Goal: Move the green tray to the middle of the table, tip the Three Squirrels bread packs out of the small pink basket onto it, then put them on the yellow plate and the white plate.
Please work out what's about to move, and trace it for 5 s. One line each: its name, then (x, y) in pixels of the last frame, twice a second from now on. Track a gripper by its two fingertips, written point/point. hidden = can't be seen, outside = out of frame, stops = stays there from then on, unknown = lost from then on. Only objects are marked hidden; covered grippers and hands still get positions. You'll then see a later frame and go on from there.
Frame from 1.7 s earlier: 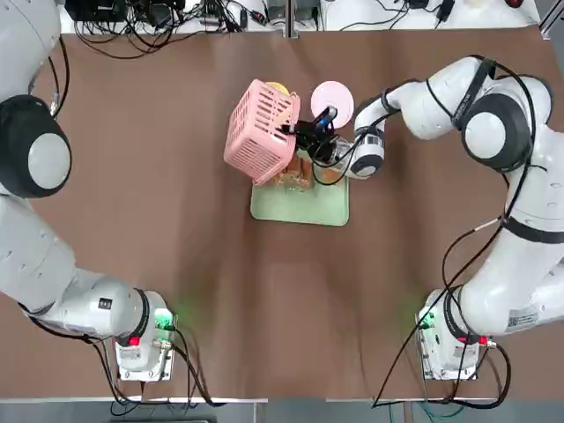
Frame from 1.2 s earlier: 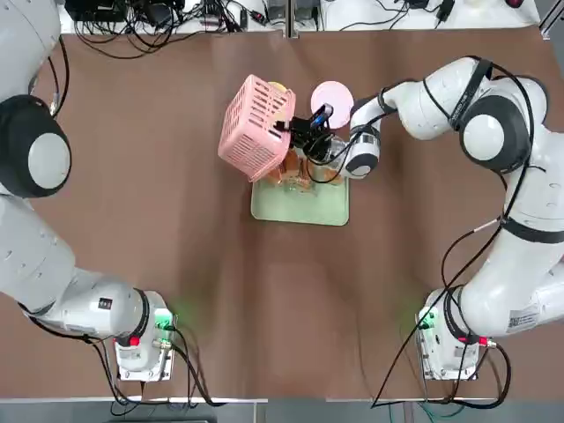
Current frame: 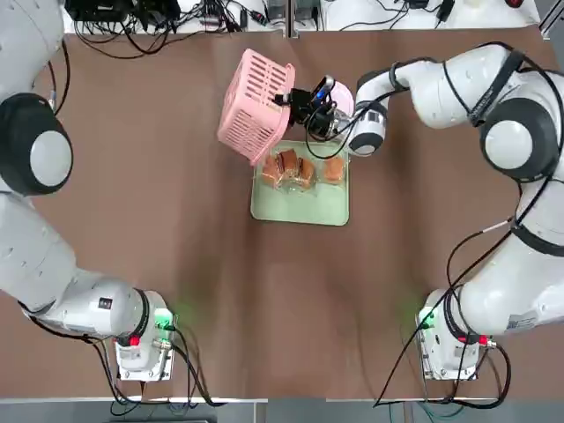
small pink basket: (256, 106) (273, 88) (290, 79) (308, 76) (345, 77) (394, 89) (441, 102) (447, 110) (449, 116) (452, 122) (454, 125)
left gripper: (146, 34)/(174, 30) (151, 57)/(179, 56) (156, 72)/(183, 71) (161, 80)/(188, 78) (205, 91)/(231, 86) (251, 122)/(277, 115) (273, 150)/(297, 145) (278, 160)/(298, 155) (279, 161)/(297, 156) (280, 162)/(295, 157) (272, 162)/(287, 158)
right gripper: (273, 98)/(275, 102) (285, 73)/(287, 78) (298, 61)/(300, 66) (312, 58)/(314, 62) (343, 60)/(346, 64) (381, 72)/(385, 75) (416, 89)/(420, 91) (416, 105)/(420, 107) (416, 112)/(420, 114) (416, 119)/(420, 121) (416, 123)/(427, 126)

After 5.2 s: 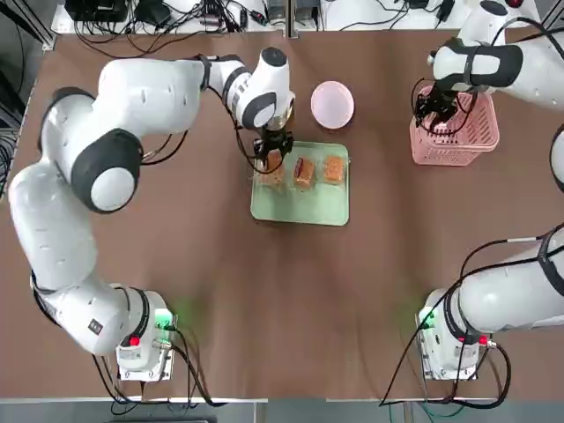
wrapped bread pack: (271, 173) hidden hidden hidden (271, 167) (272, 159) stops
wrapped bread pack: (274, 164) (270, 195) (268, 194) (267, 192) (266, 191) (269, 183) stops
left gripper: (266, 163)/(282, 160) (263, 190)/(279, 189) (261, 190)/(277, 189) (260, 189)/(276, 188) (259, 189)/(274, 187) (259, 179)/(277, 176) (260, 150)/(284, 146) (269, 142)/(295, 137) (282, 156)/(307, 154) (293, 168)/(316, 168) (294, 167)/(313, 167)
right gripper: (416, 124)/(432, 129) (418, 94)/(442, 101) (439, 69)/(467, 75) (461, 44)/(492, 49) (483, 18)/(516, 23) stops

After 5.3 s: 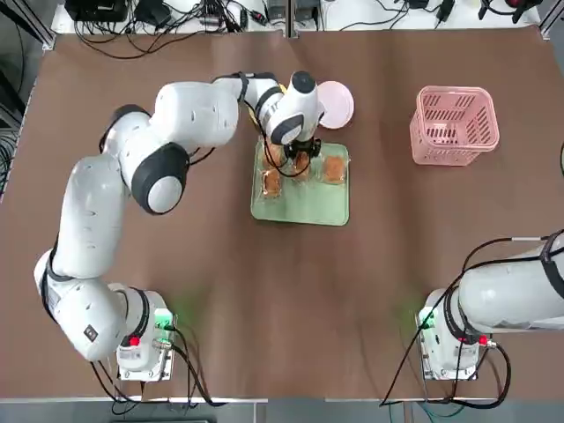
wrapped bread pack: (301, 165) (294, 152) (323, 190) (330, 196) (334, 187) stops
wrapped bread pack: (333, 169) (333, 169) (333, 169) hidden hidden hidden hidden (335, 157) stops
left gripper: (294, 162)/(310, 161) (286, 145)/(303, 145) (316, 184)/(333, 183) (321, 190)/(338, 188) (324, 182)/(342, 179) (321, 182)/(344, 177) (296, 146)/(321, 142) (265, 101)/(292, 98) outside outside outside
right gripper: (480, 18)/(515, 22) (480, 18)/(515, 22) (482, 18)/(516, 23) (484, 18)/(518, 23) (489, 17)/(523, 21) (488, 17)/(522, 22) (470, 28)/(503, 30) (448, 40)/(479, 41) (419, 64)/(448, 65) (384, 95)/(411, 98) (355, 119)/(379, 123)

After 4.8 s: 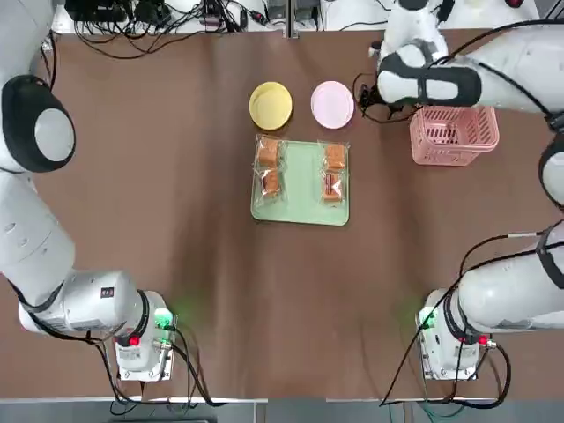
wrapped bread pack: (268, 152) (268, 152) (268, 152) (269, 153) (270, 154) (271, 154) (272, 150) (273, 146) (267, 127) (258, 103) (262, 97)
wrapped bread pack: (335, 157) (335, 157) (335, 157) (335, 157) (334, 158) (334, 159) (333, 156) (332, 154) (337, 128) (343, 97) (342, 85)
left gripper: outside (170, 63)/(196, 62) (209, 99)/(235, 96) (237, 124)/(262, 120) (250, 135)/(274, 132) (263, 146)/(285, 143) (264, 143)/(283, 140) (265, 140)/(281, 137) (258, 121)/(274, 118) (249, 97)/(264, 94) (252, 92)/(267, 88)
right gripper: (363, 114)/(389, 118) (342, 127)/(364, 131) (330, 138)/(352, 141) (325, 145)/(347, 148) (324, 149)/(345, 152) (323, 154)/(344, 156) (324, 152)/(342, 154) (324, 149)/(340, 151) (330, 123)/(345, 125) (336, 91)/(351, 94) (335, 78)/(350, 81)

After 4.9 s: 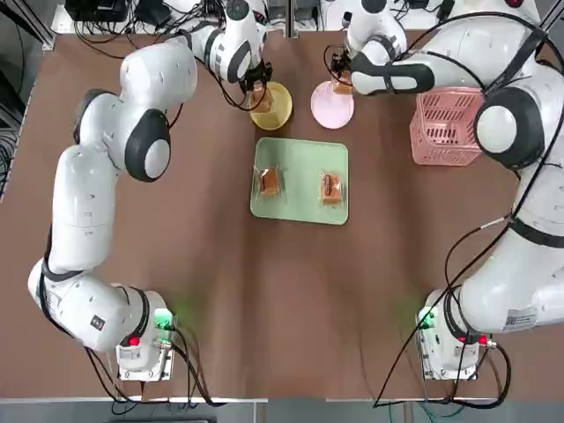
wrapped bread pack: (261, 98) (266, 96) (273, 107) stops
wrapped bread pack: (269, 182) (269, 182) (269, 182) (269, 182) (269, 182) (269, 182) (269, 182) (269, 182) (265, 166) (259, 141) (259, 113)
wrapped bread pack: (331, 189) (331, 189) (331, 189) (331, 189) (331, 189) (331, 189) (331, 189) (332, 189) (332, 189) (332, 188) (337, 149)
wrapped bread pack: (343, 83) (337, 95) (333, 102) stops
left gripper: (251, 93)/(266, 89) (256, 91)/(271, 86) (263, 97)/(279, 92) (258, 88)/(279, 80) (249, 119)/(274, 115) (255, 156)/(280, 151) (258, 180)/(282, 174) (259, 182)/(279, 176) (257, 165)/(274, 160) (250, 138)/(267, 134) (250, 110)/(267, 106)
right gripper: (336, 76)/(351, 78) (330, 89)/(345, 92) (326, 93)/(342, 95) (323, 86)/(345, 89) (325, 122)/(347, 124) (321, 158)/(344, 161) (318, 182)/(342, 185) (320, 185)/(343, 187) (322, 184)/(343, 186) (323, 184)/(341, 186) (328, 143)/(345, 145)

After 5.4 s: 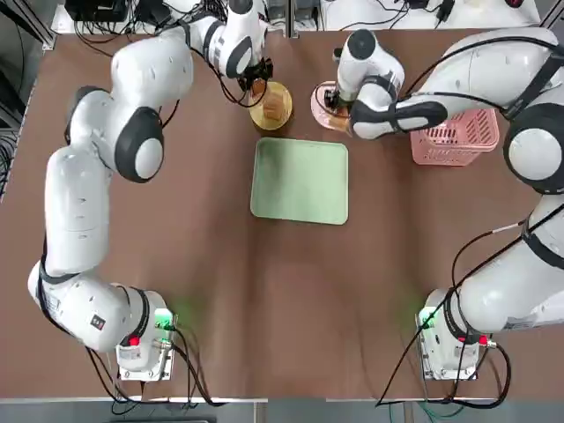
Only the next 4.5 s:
wrapped bread pack: (258, 90) (262, 83) (266, 83) (271, 88) stops
wrapped bread pack: (340, 118) (339, 95) (335, 90) (335, 96) stops
left gripper: (249, 88)/(266, 84) (254, 83)/(270, 78) (258, 82)/(274, 77) (262, 88)/(279, 82) (262, 91)/(279, 85) (261, 91)/(279, 84) (259, 92)/(281, 83) (261, 89)/(283, 80) (262, 87)/(284, 76) (260, 84)/(282, 71)
right gripper: (332, 110)/(348, 113) (332, 85)/(348, 88) (328, 76)/(344, 79) (327, 87)/(343, 90) (326, 91)/(342, 93) (325, 89)/(343, 92) (324, 84)/(346, 86) (323, 74)/(345, 77) (333, 61)/(355, 64) (368, 32)/(393, 36)

